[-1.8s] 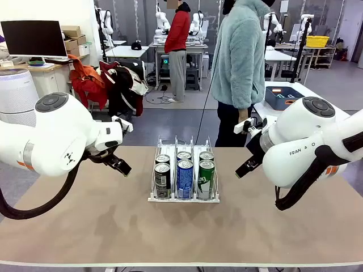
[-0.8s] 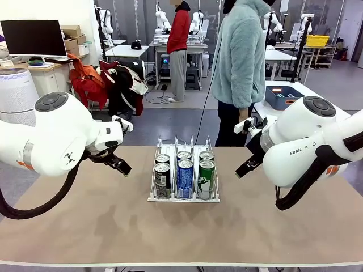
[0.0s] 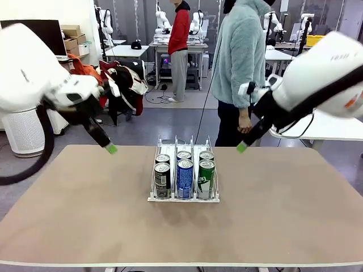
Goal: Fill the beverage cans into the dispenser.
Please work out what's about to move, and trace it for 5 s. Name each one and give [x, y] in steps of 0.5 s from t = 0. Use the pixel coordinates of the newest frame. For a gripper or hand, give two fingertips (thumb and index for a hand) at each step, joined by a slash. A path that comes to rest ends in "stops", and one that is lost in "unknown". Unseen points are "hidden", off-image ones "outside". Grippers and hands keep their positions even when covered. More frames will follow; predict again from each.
robot's left gripper: [115, 154]/[108, 141] [96, 109]/[91, 98] [96, 110]/[91, 98] [83, 82]/[83, 72] [73, 22]/[74, 15] [74, 23]/[74, 15] [74, 22]/[74, 15] [74, 22]/[74, 15] [74, 22]/[74, 15] [75, 24]/[74, 17] [80, 32]/[77, 25]
robot's right gripper: [248, 144]/[237, 153] [260, 103]/[252, 109] [258, 103]/[250, 110] [265, 73]/[258, 81] [276, 19]/[269, 27] [283, 11]/[276, 18] [283, 10]/[275, 17] [283, 10]/[276, 17] [287, 12]/[274, 17] stops

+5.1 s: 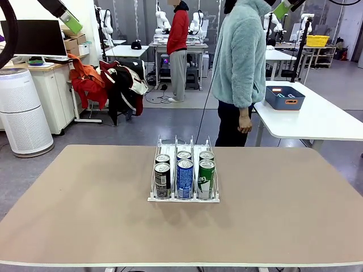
hand on the left: [251, 130]/[245, 133] [251, 130]/[245, 133] [251, 130]/[245, 133] [251, 130]/[245, 133] [251, 130]/[245, 133] [251, 130]/[245, 133] [251, 130]/[245, 133] [251, 130]/[245, 133] [276, 108]/[272, 114] [292, 95]/[288, 103] [288, 93]/[281, 101]
hand on the right: outside outside outside outside outside outside outside outside [267, 75]/[269, 78] [271, 80]/[274, 82] [273, 80]/[278, 81]

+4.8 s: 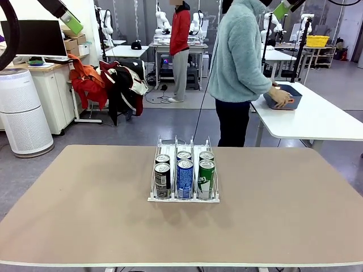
blue Pocari Sweat can: [289, 96] [280, 87] hidden hidden hidden hidden hidden [182, 104] [182, 103] hidden [182, 88]
blue-grey plastic bin: [282, 97] [278, 88] [259, 89] [233, 95] [206, 101] [200, 103] [193, 106] [189, 106] [191, 104] [194, 103] [194, 102]
hand on the left: [291, 95]/[286, 104] [276, 89]/[272, 97] [247, 87]/[244, 95] [211, 89]/[209, 98] [175, 91]/[173, 100] [168, 93]/[165, 102] [160, 96]/[158, 105] [158, 96]/[148, 105] [170, 93]/[155, 101] [185, 93]/[180, 97] [181, 83]/[183, 90]
hand on the right: [275, 85]/[278, 86] [276, 77]/[280, 78] [268, 78]/[273, 80] [251, 85]/[257, 87] [235, 91]/[242, 95] [229, 93]/[236, 99] [223, 95]/[230, 103] [218, 93]/[226, 106] [219, 88]/[227, 104] [222, 87]/[229, 104] [223, 88]/[229, 104]

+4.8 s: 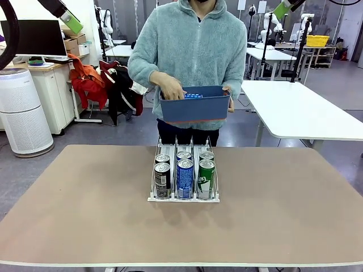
blue Pocari Sweat can: [185, 99] [178, 71] [140, 52] [112, 56] [108, 62] [109, 63] [107, 65] [105, 67] [101, 67] stops
blue-grey plastic bin: [195, 104] [193, 100] [193, 97] [191, 96] [192, 98] [192, 97] [193, 99] [194, 101] stops
hand on the left: [187, 92]/[183, 100] [172, 68]/[183, 76] [149, 51]/[138, 61] [128, 59]/[108, 67] [123, 62]/[104, 75] [124, 63]/[104, 75] [121, 63]/[103, 77] [118, 64]/[102, 79] [114, 65]/[98, 80] [113, 63]/[96, 78] [114, 62]/[97, 77]
hand on the right: [223, 89]/[230, 105] [221, 86]/[228, 102] [222, 83]/[229, 100] [220, 82]/[226, 99] [221, 85]/[227, 102] [223, 84]/[228, 102] [224, 86]/[229, 104] [225, 88]/[231, 106] stops
robot's left gripper: [80, 32]/[78, 25] [80, 32]/[78, 25] [80, 32]/[78, 25] [80, 32]/[78, 25] [80, 32]/[78, 25] [80, 32]/[78, 25] [80, 31]/[76, 23] [77, 35]/[65, 20] [89, 45]/[77, 33] [94, 48]/[82, 38] [95, 53]/[83, 44]

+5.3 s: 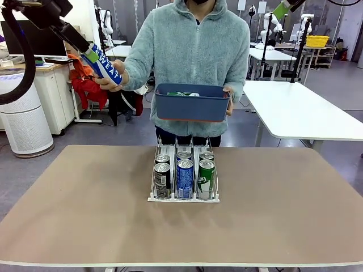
hand on the left: [114, 62]/[98, 77] [114, 63]/[98, 77] [115, 63]/[98, 77] [115, 63]/[99, 78] [116, 63]/[99, 78] [116, 63]/[99, 78] [116, 63]/[99, 78] [116, 63]/[99, 78] [120, 59]/[92, 79] [125, 65]/[97, 90] [145, 81]/[137, 103]
robot's left gripper: [95, 59]/[84, 50] [99, 62]/[87, 52] [102, 64]/[90, 55] [102, 65]/[93, 59] stops

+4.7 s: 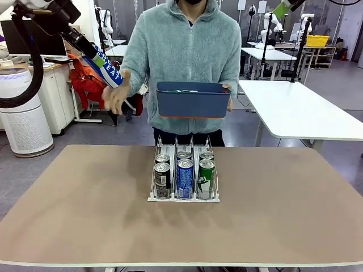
blue Pocari Sweat can: [103, 66] [103, 66] [103, 66] [107, 79] [129, 107] [134, 111] [147, 119] [165, 147] [177, 160] [183, 170] [182, 178]
hand on the left: [126, 71]/[104, 97] [157, 87]/[159, 106] [159, 87]/[161, 106] [158, 87]/[161, 106] [159, 85]/[161, 105] [159, 85]/[162, 104] [159, 85]/[162, 104] outside outside outside outside
robot's left gripper: [102, 65]/[95, 59] [102, 65]/[95, 59] [102, 65]/[95, 59] [110, 76]/[100, 71] [135, 104]/[123, 99] [136, 106]/[124, 101] [150, 112]/[135, 108] [173, 143]/[156, 138] [194, 161]/[178, 156] [192, 165]/[176, 159] [189, 178]/[175, 172]

